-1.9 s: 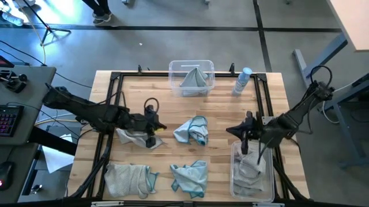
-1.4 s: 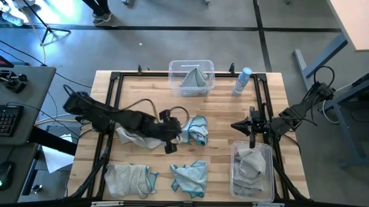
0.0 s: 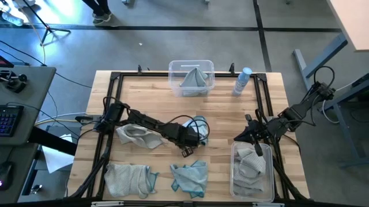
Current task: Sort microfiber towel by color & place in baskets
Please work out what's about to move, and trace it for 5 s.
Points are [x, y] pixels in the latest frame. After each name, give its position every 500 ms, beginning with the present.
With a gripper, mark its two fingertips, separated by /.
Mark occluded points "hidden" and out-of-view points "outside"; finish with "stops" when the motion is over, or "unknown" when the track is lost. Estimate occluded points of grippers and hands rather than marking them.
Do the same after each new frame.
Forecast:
light blue microfiber towel: [193, 130] [195, 129] [180, 110] [172, 81] [178, 60] [178, 51] [190, 61] [185, 65] [182, 66] [185, 72] [187, 78]
robot's left gripper: [182, 140]/[183, 140] [184, 120]/[184, 120] [176, 86]/[176, 86] [176, 49]/[176, 49] [168, 11]/[168, 11] [176, 3]/[176, 3] [190, 19]/[190, 19] [172, 16]/[172, 16] [168, 17]/[168, 17] [193, 46]/[193, 46] [194, 66]/[194, 66]
robot's right gripper: [234, 140]/[234, 140] [234, 140]/[234, 140] [233, 136]/[233, 136] [232, 129]/[232, 129] [233, 119]/[233, 119] [233, 113]/[233, 113] [232, 111]/[232, 111] [232, 113]/[232, 113] [231, 115]/[231, 115] stops

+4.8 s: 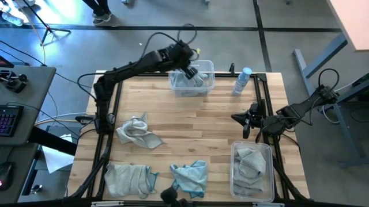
robot's left gripper: [189, 60]/[189, 60] [189, 70]/[189, 70] [190, 75]/[192, 76] [187, 69]/[191, 71] [177, 87]/[178, 88] [174, 112]/[174, 112] [166, 128]/[166, 128] [154, 135]/[154, 135] [144, 134]/[144, 134] stops
robot's right gripper: [231, 116]/[231, 116] [231, 116]/[231, 116] [231, 116]/[231, 116] [231, 119]/[231, 119] [231, 125]/[231, 125] [232, 129]/[232, 129] [232, 130]/[232, 130] [231, 124]/[231, 124] [220, 122]/[220, 122] [206, 125]/[206, 125] [198, 127]/[198, 127]

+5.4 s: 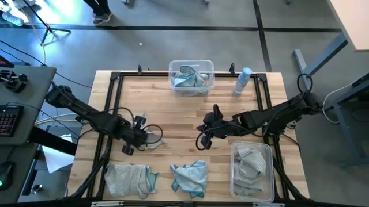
gray microfiber towel: [139, 133] [140, 133] [140, 133] [140, 133] [146, 124] [154, 120] [174, 124] [185, 124] [193, 117] [192, 115] [189, 118]
robot's left gripper: [144, 137]/[144, 137] [148, 138]/[146, 141] [143, 139]/[142, 142] [143, 142]/[143, 142] [150, 127]/[150, 127] [152, 106]/[152, 106] [173, 102]/[173, 102] [194, 101]/[194, 101] [193, 95]/[193, 95] [197, 98]/[197, 98] [198, 102]/[198, 102]
robot's right gripper: [197, 129]/[197, 129] [196, 129]/[196, 129] [196, 128]/[196, 128] [196, 127]/[196, 127] [196, 126]/[196, 126] [183, 113]/[184, 111] [181, 109]/[184, 101] [181, 114]/[183, 107] [196, 109]/[197, 106] [196, 110]/[198, 100] [189, 108]/[193, 95]

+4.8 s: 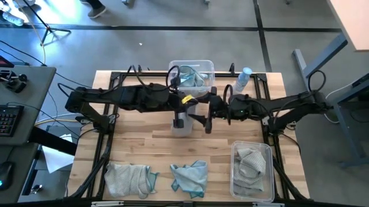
gray microfiber towel: [184, 118] [194, 118] [201, 116] [220, 111] [249, 126] [257, 155] [252, 168] [251, 171] stops
robot's left gripper: [198, 102]/[198, 102] [200, 99]/[200, 99] [198, 97]/[198, 100] [184, 105]/[184, 109] [178, 115]/[178, 117] [173, 117]/[174, 118] stops
robot's right gripper: [188, 114]/[191, 100] [191, 108]/[193, 101] [194, 105]/[194, 105] [218, 97]/[218, 97] [254, 111]/[254, 111] [259, 146]/[259, 146] [254, 163]/[254, 163] [247, 172]/[247, 172] [245, 173]/[245, 172] [245, 178]/[246, 173] [248, 164]/[250, 158]

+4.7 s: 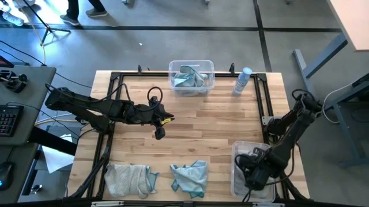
light blue microfiber towel: [190, 178] [190, 178] [190, 178] [190, 178] [190, 178] [190, 178] [190, 178] [191, 178] [190, 177] [167, 140] [169, 126]
robot's left gripper: [174, 117]/[174, 119] [174, 117]/[174, 119] [173, 123]/[173, 125] [167, 130]/[167, 132] [164, 147]/[164, 147] [158, 165]/[158, 165] [162, 176]/[166, 178] [169, 182]/[173, 186] [170, 173]/[170, 173] [162, 135]/[162, 135] [159, 101]/[159, 101]
robot's right gripper: [248, 175]/[249, 169] [241, 150]/[243, 144] [225, 138]/[225, 138] [222, 128]/[222, 128] [223, 125]/[223, 125] [223, 124]/[223, 124] [224, 125]/[224, 125] [224, 127]/[224, 127] [225, 127]/[225, 127] [222, 123]/[222, 123] [205, 117]/[206, 113]

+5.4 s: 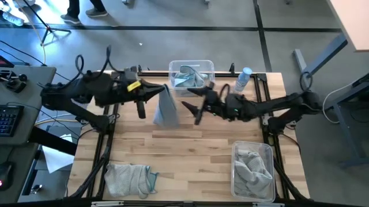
light blue microfiber towel: [165, 110] [172, 115] [170, 100] [168, 85] [171, 77] [178, 72] [183, 71] [186, 74] [188, 75] stops
robot's left gripper: [164, 86]/[164, 86] [173, 91]/[173, 91] [158, 69]/[158, 69] [157, 71]/[158, 75] [139, 77]/[141, 81] [130, 89]/[132, 92] stops
robot's right gripper: [182, 102]/[187, 90] [158, 96]/[164, 83] [161, 101]/[163, 97] [167, 88]/[167, 87] [181, 56]/[181, 56] [189, 52]/[189, 52] [194, 62]/[194, 62] [188, 76]/[188, 76] [189, 79]/[190, 79] [186, 75]/[192, 73] [197, 70]/[202, 68]

